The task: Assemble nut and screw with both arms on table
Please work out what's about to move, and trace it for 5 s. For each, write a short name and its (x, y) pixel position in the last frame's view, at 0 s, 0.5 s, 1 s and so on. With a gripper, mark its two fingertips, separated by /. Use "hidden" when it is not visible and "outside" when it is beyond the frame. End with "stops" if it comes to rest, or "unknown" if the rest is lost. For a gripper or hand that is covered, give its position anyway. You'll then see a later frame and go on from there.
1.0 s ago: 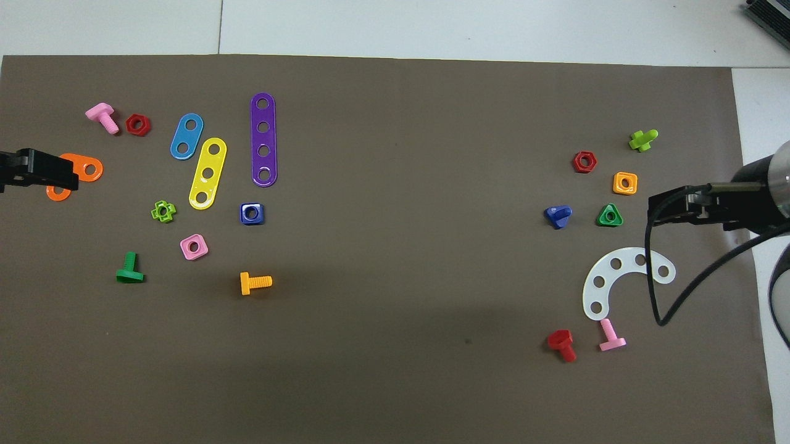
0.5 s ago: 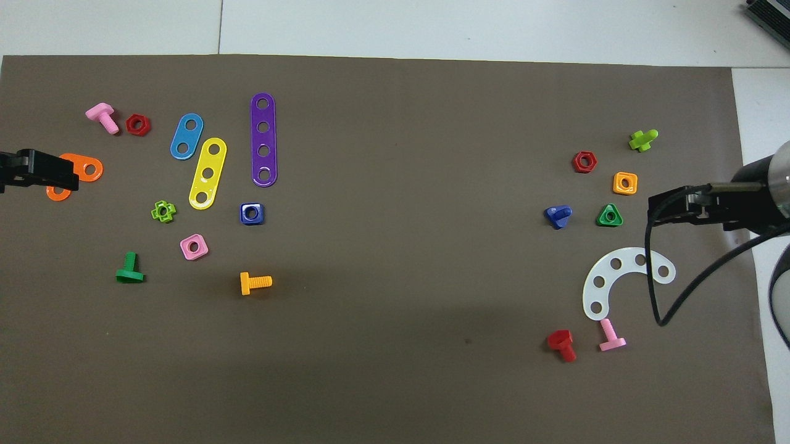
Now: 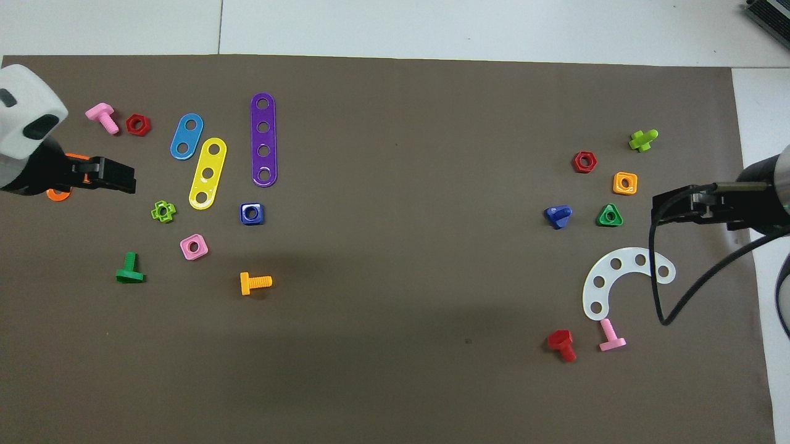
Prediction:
blue square nut: (252, 213) (252, 213) (252, 213) (252, 213) (253, 204) (256, 190) (271, 178) (293, 170) (319, 169) (344, 178) (364, 193)
blue screw: (558, 216) (558, 216) (558, 216) (558, 216) (558, 216) (558, 216) (558, 216) (509, 212) hidden hidden hidden
robot's left gripper: (119, 183)/(56, 183) (215, 178)/(166, 178) (262, 190)/(221, 191) (262, 203)/(231, 204) (263, 209)/(242, 210) (263, 194)/(242, 196) (289, 167)/(267, 168) (309, 163)/(287, 163) (328, 163)/(305, 163) (357, 172)/(334, 172) (370, 185)/(347, 185)
robot's right gripper: (729, 221)/(658, 217) (713, 212)/(649, 207) (664, 196)/(610, 192) (618, 187)/(573, 185) (581, 199)/(542, 200) (575, 211)/(544, 214) (564, 210)/(555, 211) (513, 202)/(504, 202) (431, 218)/(423, 217) (404, 237)/(396, 235) (420, 232)/(389, 226)

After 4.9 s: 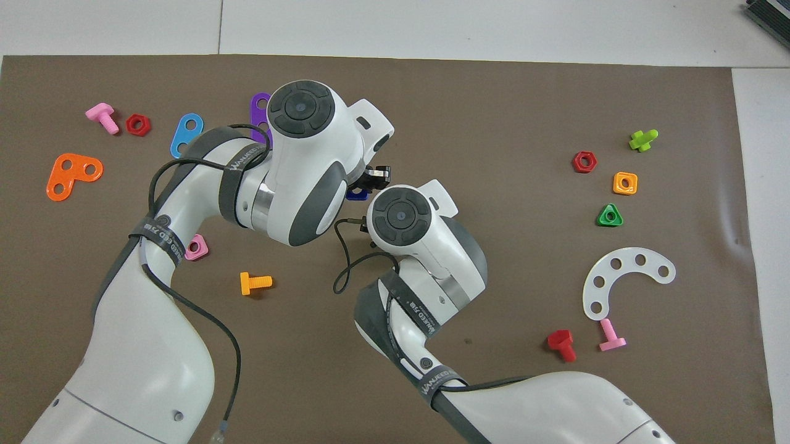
blue square nut: (358, 190) (380, 202) hidden hidden hidden hidden hidden hidden (397, 245) stops
robot's left gripper: (367, 183)/(345, 183) (392, 199)/(370, 199) (412, 231)/(390, 230) (415, 238)/(393, 237) (416, 237)/(394, 236) (415, 238)/(393, 238) (417, 234)/(395, 234) (411, 234)/(389, 235) (408, 239)/(387, 240) (396, 206)/(352, 211) (267, 138)/(221, 156)
robot's right gripper: (412, 236)/(391, 232) (467, 222)/(420, 213) (606, 197)/(549, 186) (692, 191)/(629, 186) (696, 188)/(631, 187) (713, 195)/(649, 198) stops

